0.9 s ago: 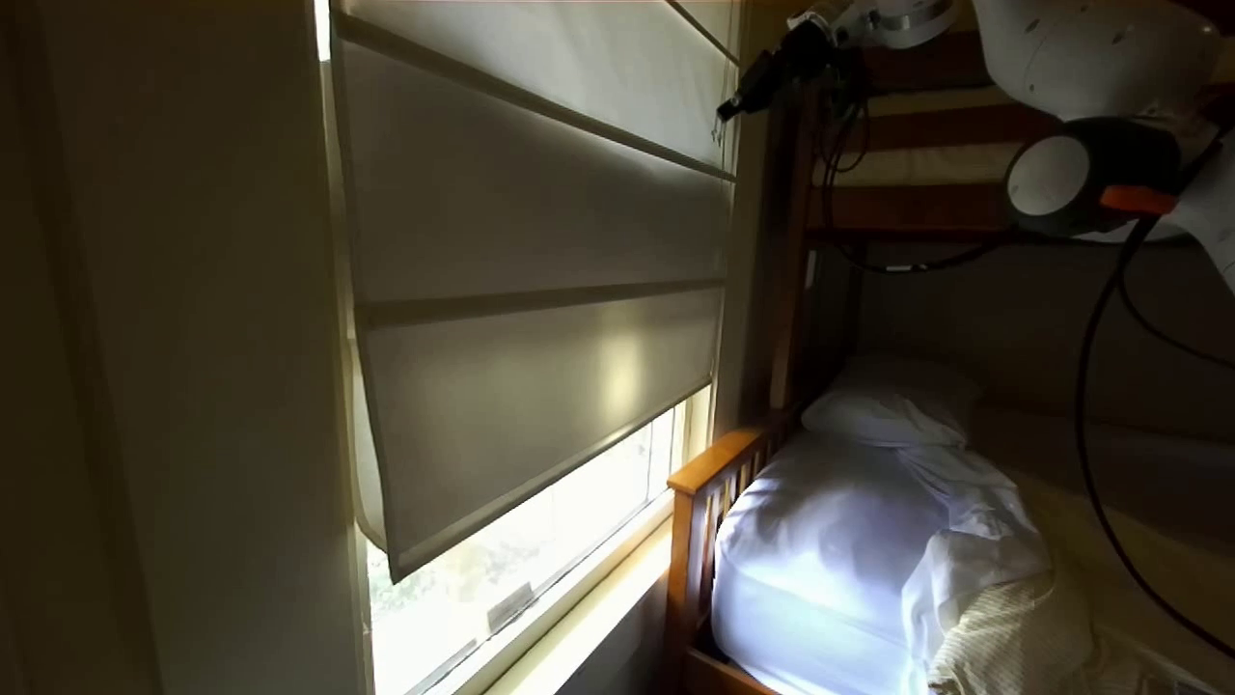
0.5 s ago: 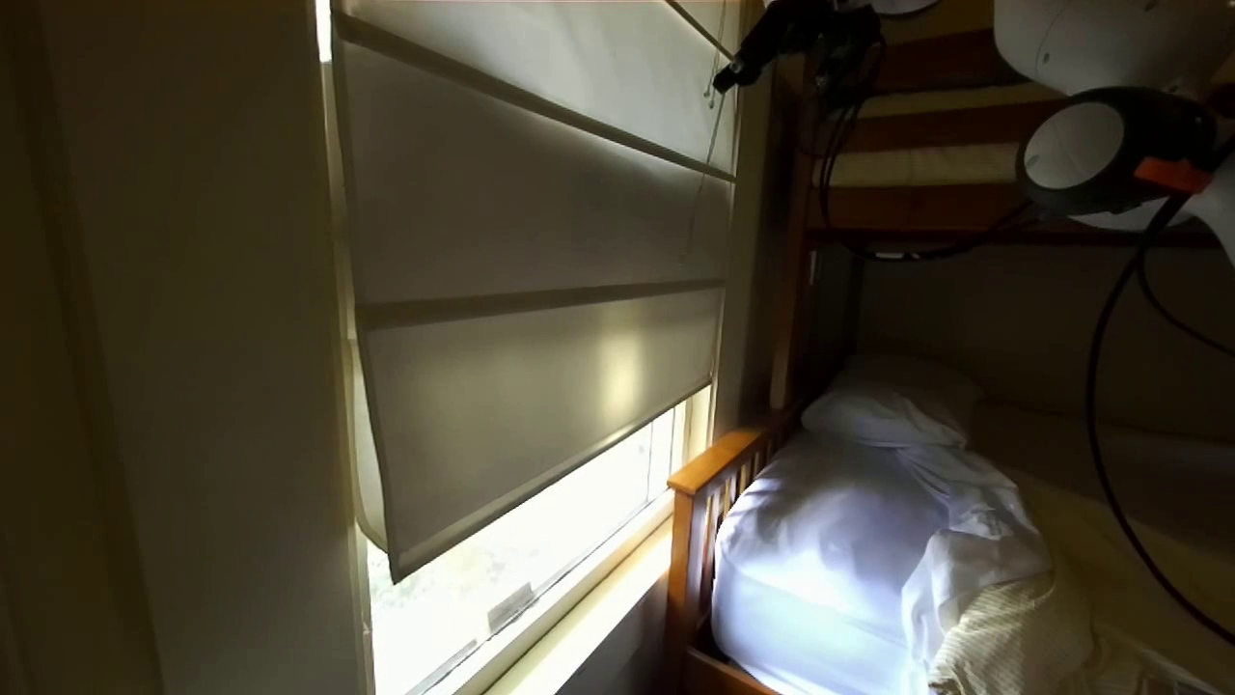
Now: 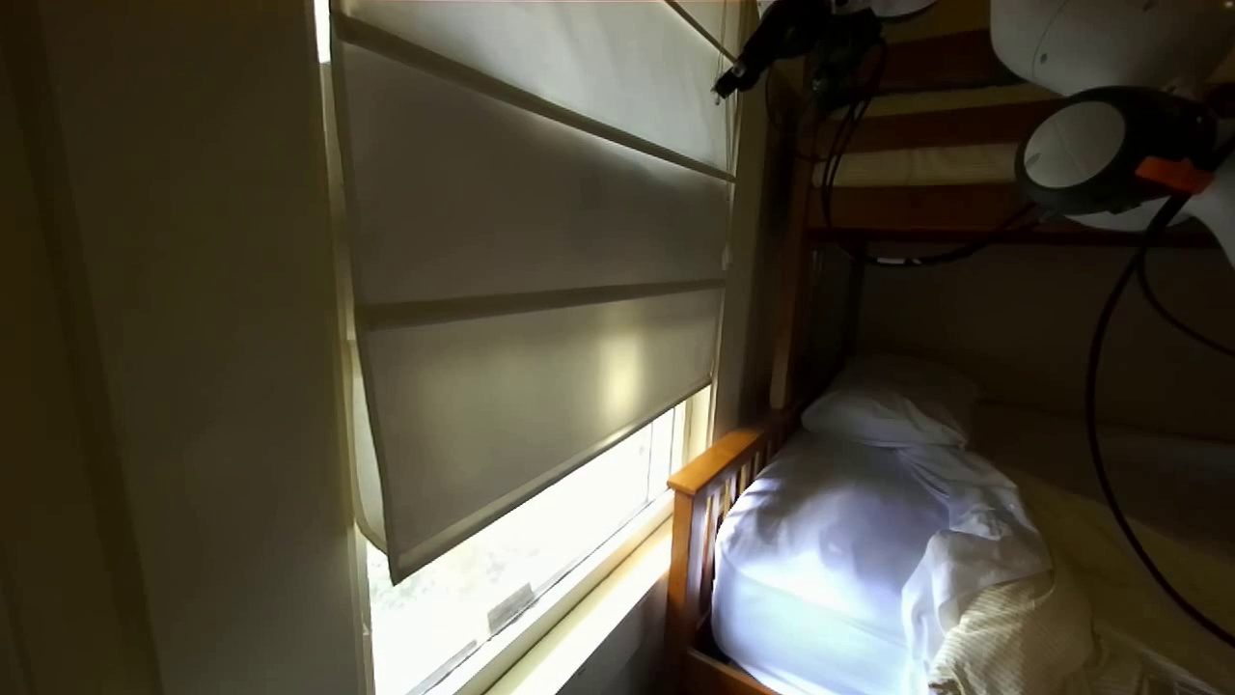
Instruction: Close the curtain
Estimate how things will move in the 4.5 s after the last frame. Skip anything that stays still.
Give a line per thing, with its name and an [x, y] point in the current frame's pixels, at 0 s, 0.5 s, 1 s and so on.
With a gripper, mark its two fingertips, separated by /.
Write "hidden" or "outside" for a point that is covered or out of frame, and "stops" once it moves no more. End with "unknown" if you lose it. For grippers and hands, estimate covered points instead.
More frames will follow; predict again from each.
white roman blind curtain: [535, 257] [534, 256] [531, 251] [531, 249] [530, 257] [529, 267] [530, 288] [531, 305] [531, 312] [530, 321]
thin blind pull cord: [729, 158] [679, 142] [679, 129] [688, 132] [653, 118] [648, 109] [660, 90] [706, 74] [731, 67] [733, 55]
gripper: [719, 93]/[720, 92] [679, 47]/[680, 45] [686, 18]/[687, 17] [700, 30]/[702, 29] [641, 31]/[642, 30] [639, 21]/[638, 21] [651, 6]/[651, 6] outside outside outside

